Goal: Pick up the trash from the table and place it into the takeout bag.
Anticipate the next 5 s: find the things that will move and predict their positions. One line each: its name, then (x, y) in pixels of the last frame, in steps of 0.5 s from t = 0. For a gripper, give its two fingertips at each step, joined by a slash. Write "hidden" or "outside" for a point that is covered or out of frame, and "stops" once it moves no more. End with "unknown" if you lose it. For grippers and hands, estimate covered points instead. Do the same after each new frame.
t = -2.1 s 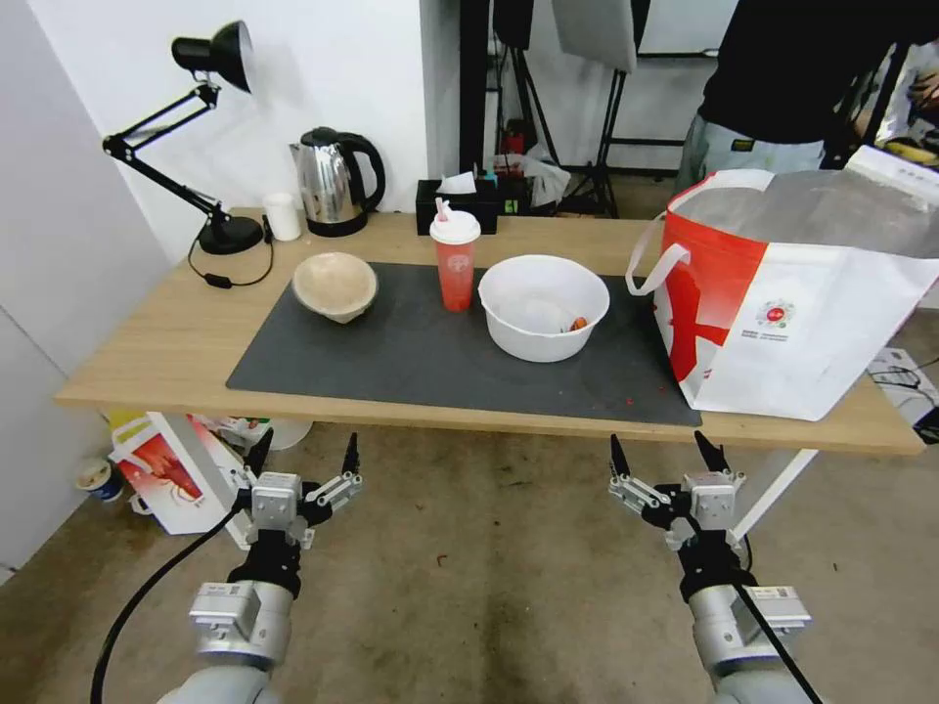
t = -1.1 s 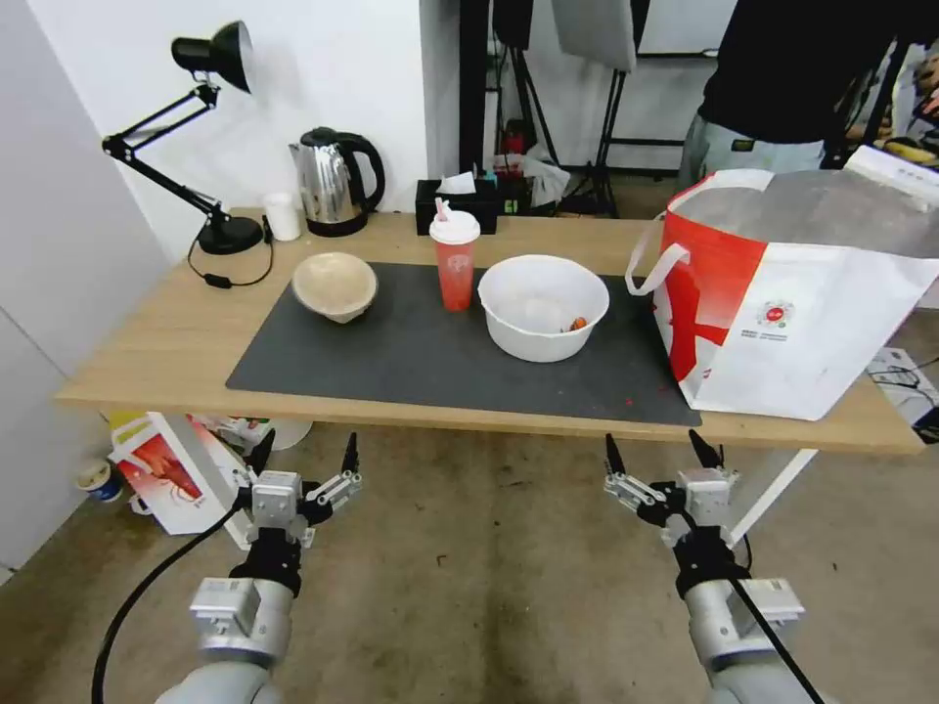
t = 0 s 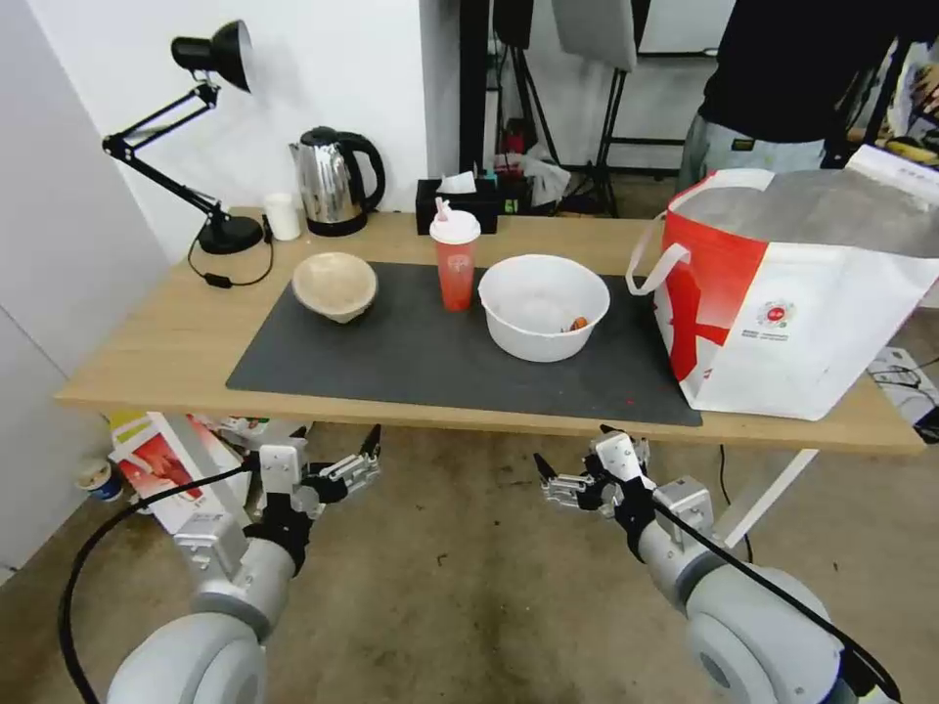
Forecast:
robot's right gripper: (600, 427)/(536, 454) (600, 376)/(534, 406) (611, 312)/(540, 348) (601, 279)/(532, 304) (524, 272)/(469, 289) (489, 270)/(437, 295) (513, 279)/(463, 307) (509, 299)/(462, 325) (508, 301)/(460, 327) (523, 302)/(475, 326) (532, 306)/(485, 329)

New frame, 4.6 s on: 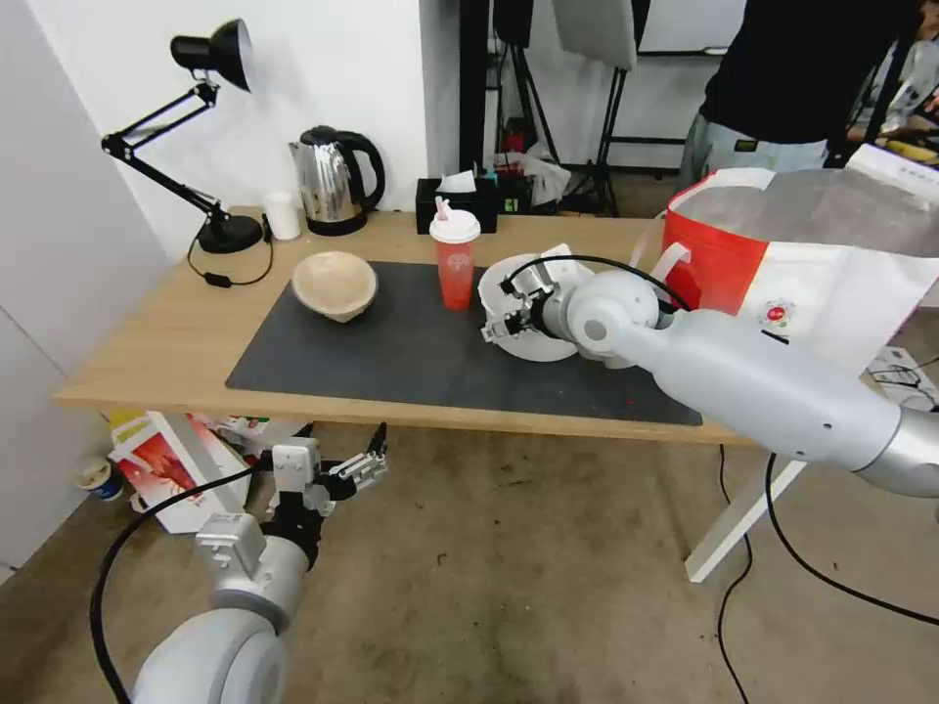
white plastic bowl: (543, 307) (543, 307) (543, 307) (543, 307) (548, 305) (549, 304) (560, 288) (573, 232) (575, 179) (570, 127) (563, 82)
robot's right gripper: (527, 303)/(479, 327) (532, 306)/(484, 329) (527, 307)/(479, 329) (516, 307)/(483, 322) (502, 314)/(496, 317) (495, 318)/(495, 318) (505, 293)/(505, 293) (524, 214)/(523, 214) (517, 150)/(516, 150) (510, 88)/(510, 88) (518, 40)/(518, 40)

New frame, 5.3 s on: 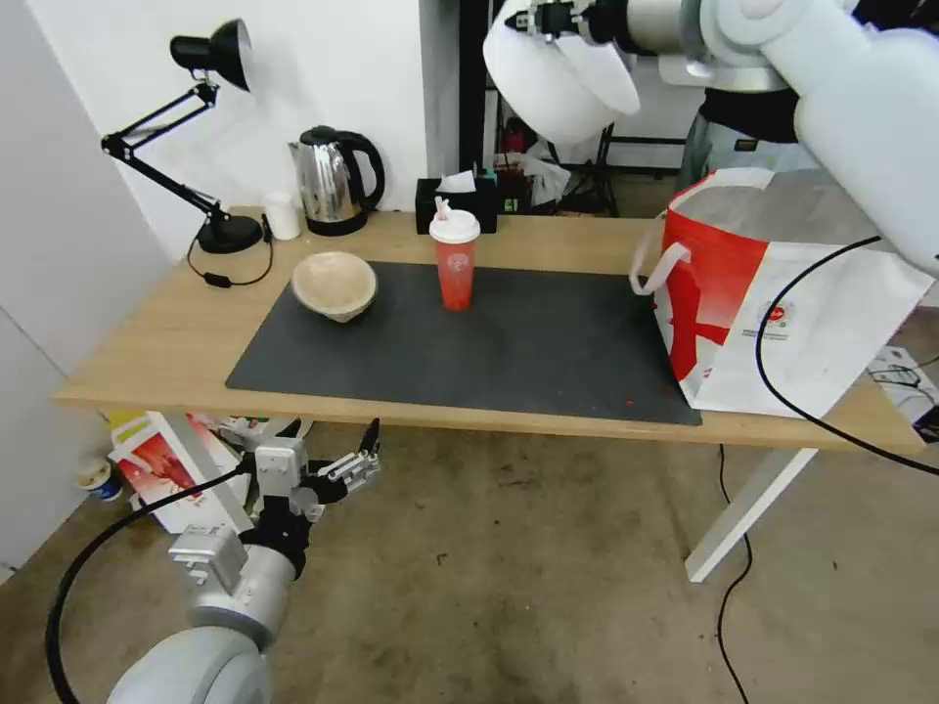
white plastic bowl: (558, 62) (584, 67) (645, 104) (717, 139) (766, 167) (779, 179) (767, 189) (749, 212) (731, 235) stops
robot's right gripper: (509, 16)/(509, 16) (537, 26)/(536, 26) (600, 76)/(600, 76) (670, 94)/(670, 94) (730, 144)/(730, 144) (737, 147)/(737, 147) (731, 152)/(731, 152) (756, 141)/(726, 145) (779, 138)/(711, 146) (741, 112)/(672, 120) (638, 84)/(570, 77)

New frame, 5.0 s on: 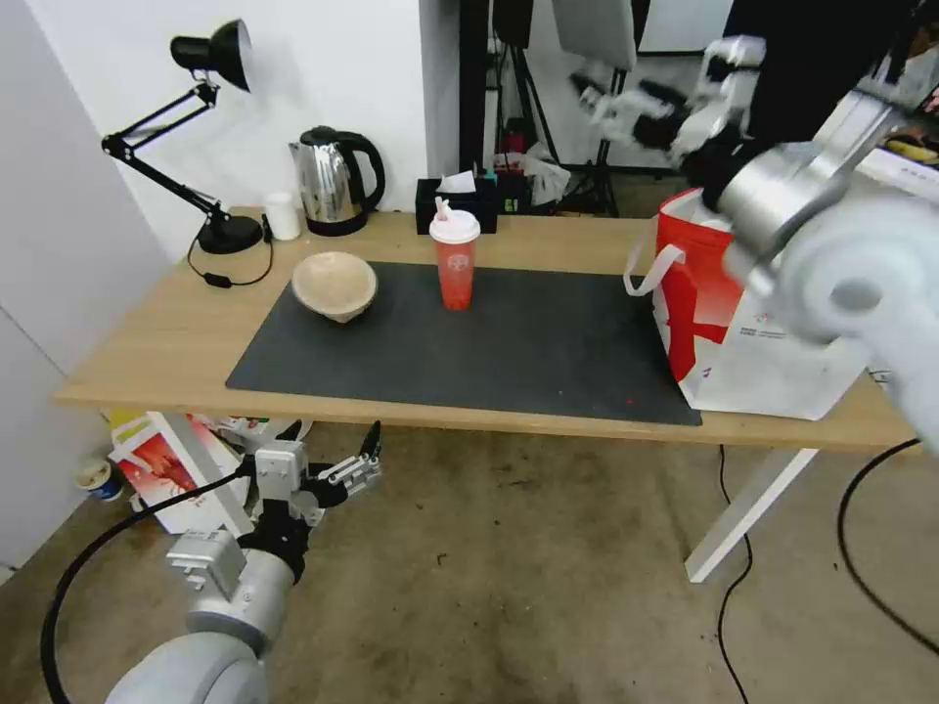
robot's right gripper: (638, 84)/(570, 77) (579, 207)/(512, 211) (564, 313)/(491, 330) (577, 341)/(496, 356) (633, 362)/(536, 364) (703, 417)/(603, 404) (682, 440)/(591, 433) (663, 452)/(578, 449) (658, 458)/(574, 455) (659, 454)/(574, 451) (609, 324)/(520, 349)

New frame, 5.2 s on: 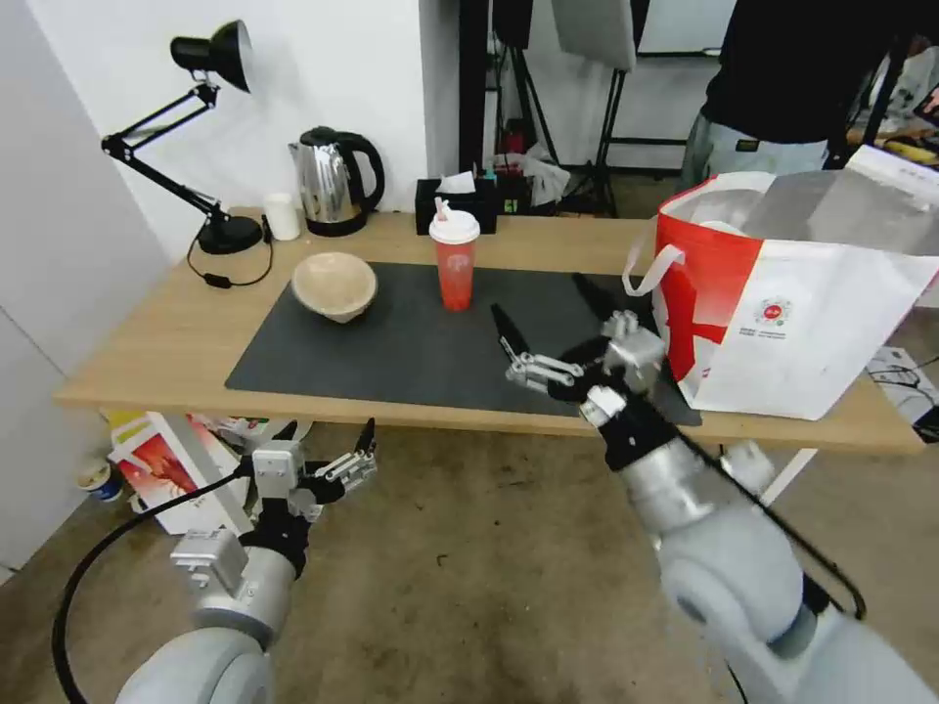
red cup with white lid: (455, 260) (455, 260) (455, 260) (455, 260) (455, 260) (455, 260) (455, 260) (455, 260) (455, 259) (463, 245) (506, 183)
robot's right gripper: (587, 281)/(504, 312) (529, 275)/(468, 289) (511, 266)/(454, 279) (491, 263)/(435, 275) (488, 259)/(433, 270) (490, 254)/(438, 263) (480, 251)/(430, 257) (478, 247)/(430, 253) (464, 251)/(430, 255) (461, 249)/(445, 251) (498, 182)/(494, 182)

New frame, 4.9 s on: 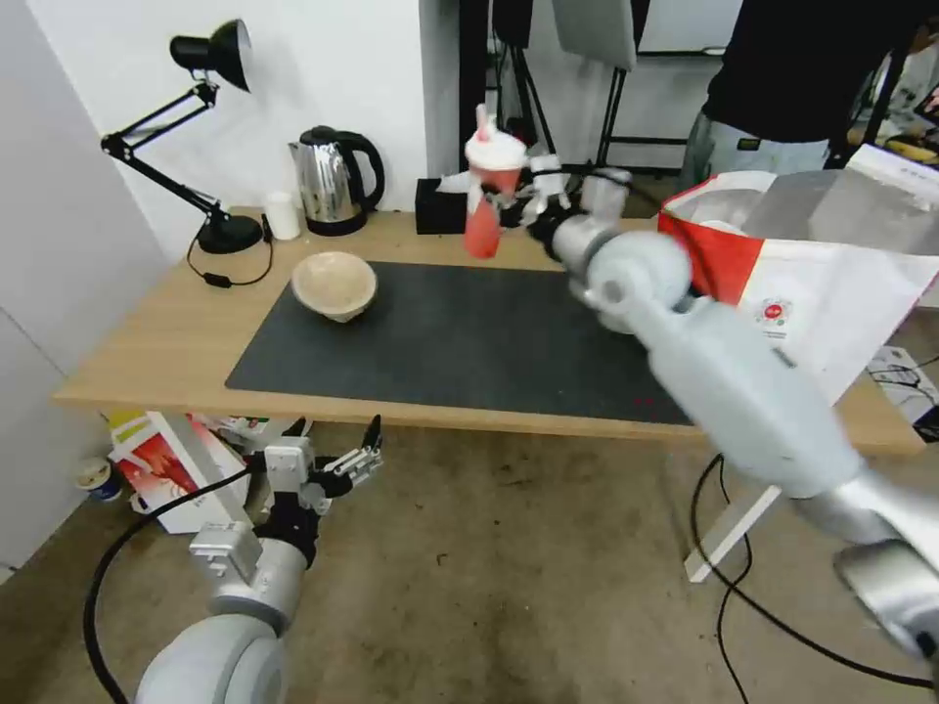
red cup with white lid: (490, 191) (569, 153) (647, 114) (730, 102) (780, 120) (789, 149) (789, 180) (782, 192) (769, 207) (754, 207) (754, 208)
robot's right gripper: (484, 189)/(481, 189) (569, 150)/(565, 151) (646, 109)/(641, 110) (728, 93)/(723, 93) (778, 111)/(773, 111) (800, 148)/(795, 149) (791, 172)/(786, 173) (807, 175)/(771, 179) (836, 170)/(757, 182) (848, 163)/(763, 178) (854, 165)/(767, 183)

